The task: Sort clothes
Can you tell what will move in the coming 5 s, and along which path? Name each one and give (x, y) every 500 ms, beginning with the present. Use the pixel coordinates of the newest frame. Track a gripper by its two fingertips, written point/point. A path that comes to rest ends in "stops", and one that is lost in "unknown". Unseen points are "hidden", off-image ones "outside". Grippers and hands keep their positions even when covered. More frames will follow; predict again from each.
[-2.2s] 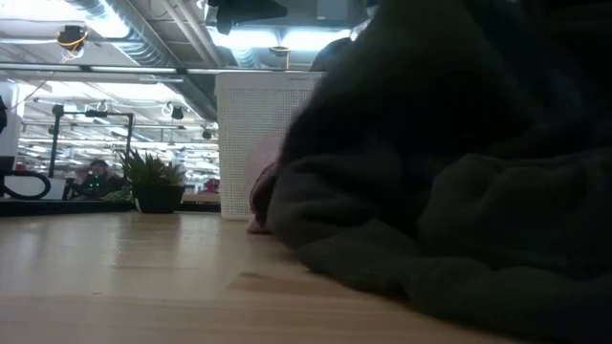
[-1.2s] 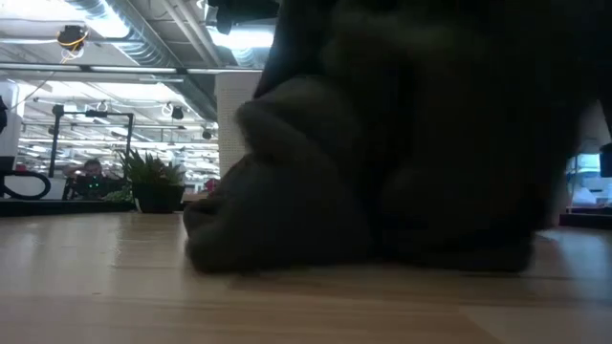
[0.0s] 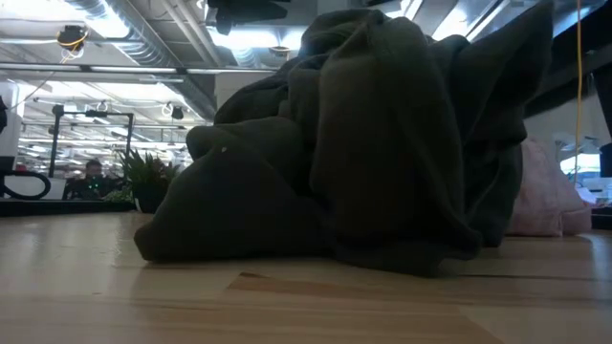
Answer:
dark green sweatshirt: (368, 155) (368, 155) (359, 158) (356, 159) (354, 155) (351, 154) (348, 153) stops
robot's right gripper: outside outside/(483, 1) (479, 143)/(438, 117) (407, 185)/(389, 170) (375, 16)/(374, 16) outside outside (329, 54)/(333, 54) (349, 16)/(359, 16) outside (497, 63)/(487, 64)

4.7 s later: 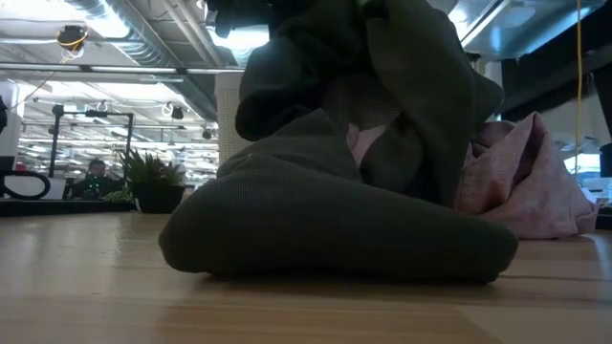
dark green sweatshirt: (346, 153) (344, 153) (339, 150) (333, 143) (343, 148) (344, 149) (344, 149) (344, 149) (343, 149) (331, 144) (323, 148)
robot's right gripper: outside (489, 104)/(476, 105) (401, 32)/(398, 38) outside (353, 49)/(365, 51) (354, 85)/(363, 82) (395, 1)/(399, 8) (459, 102)/(453, 104) (385, 99)/(389, 102) (352, 15)/(352, 15) outside

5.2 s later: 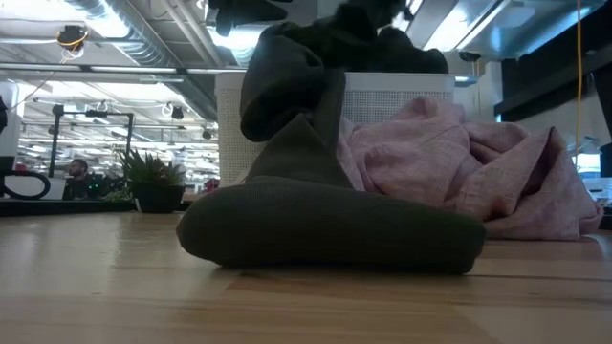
dark green sweatshirt: (323, 153) (318, 164) (319, 164) (319, 164) (319, 164) (320, 164) (322, 162) (319, 156) (310, 145) (300, 134) (303, 87)
robot's right gripper: (351, 29)/(352, 29) (333, 131)/(334, 131) (339, 100)/(346, 101) (358, 5)/(364, 20) (395, 63)/(389, 64) (404, 138)/(373, 139) (360, 209)/(346, 206) (330, 177)/(326, 186) (297, 171)/(298, 177) (289, 173)/(289, 173) outside

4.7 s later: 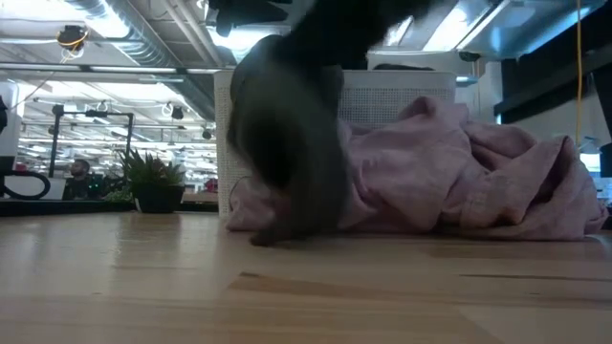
dark green sweatshirt: (296, 129) (308, 59) (320, 69) (323, 70) (322, 72) (320, 77) stops
pink shirt: (423, 178) (423, 178) (423, 178) (423, 178) (423, 178) (423, 178) (423, 178) (423, 181) (420, 180) (399, 191) (359, 189)
robot's left gripper: (287, 19)/(292, 5) (287, 17)/(293, 3) outside outside outside outside outside stops
robot's right gripper: (274, 94)/(275, 94) outside outside (364, 14)/(377, 13) outside (395, 24)/(405, 27) (428, 47)/(425, 52) (419, 138)/(419, 136) (408, 124)/(408, 124) (410, 245)/(407, 218) (371, 246)/(372, 240)

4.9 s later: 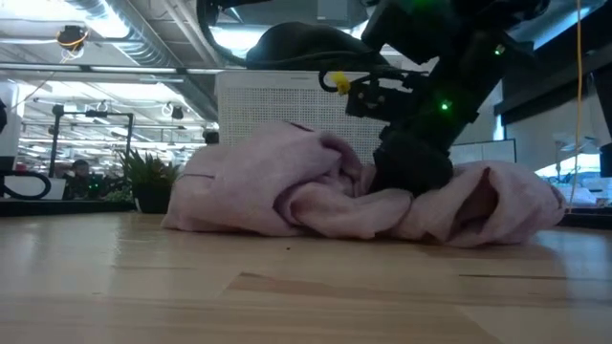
pink shirt: (359, 189) (359, 189) (364, 180) (391, 137) (442, 74) (429, 20) (399, 48) (392, 65) stops
robot's left gripper: outside (273, 6)/outside (274, 3)/outside (274, 4)/outside (274, 1)/outside outside (279, 1)/outside (279, 2)/outside (279, 4)/outside (274, 26)/(279, 14) (266, 63)/(268, 57)
robot's right gripper: (369, 246)/(371, 238) (371, 245)/(371, 240) (371, 228)/(371, 225) (382, 122)/(382, 121) outside outside (338, 0)/(341, 2) (349, 87)/(359, 89) outside/(385, 6) outside/(423, 8) (446, 38)/(445, 39)

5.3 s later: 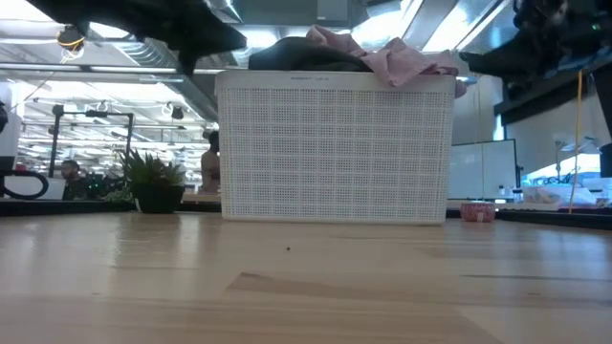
robot's left gripper: (252, 51)/(252, 49) (222, 41)/(222, 41) (191, 64)/(191, 64) (180, 70)/(180, 69) (176, 90)/(176, 89) (169, 92)/(169, 91) (161, 79)/(161, 79) stops
robot's right gripper: (463, 69)/(463, 69) (474, 79)/(474, 79) (472, 87)/(471, 90) (476, 87)/(474, 90) (469, 96)/(467, 99) stops

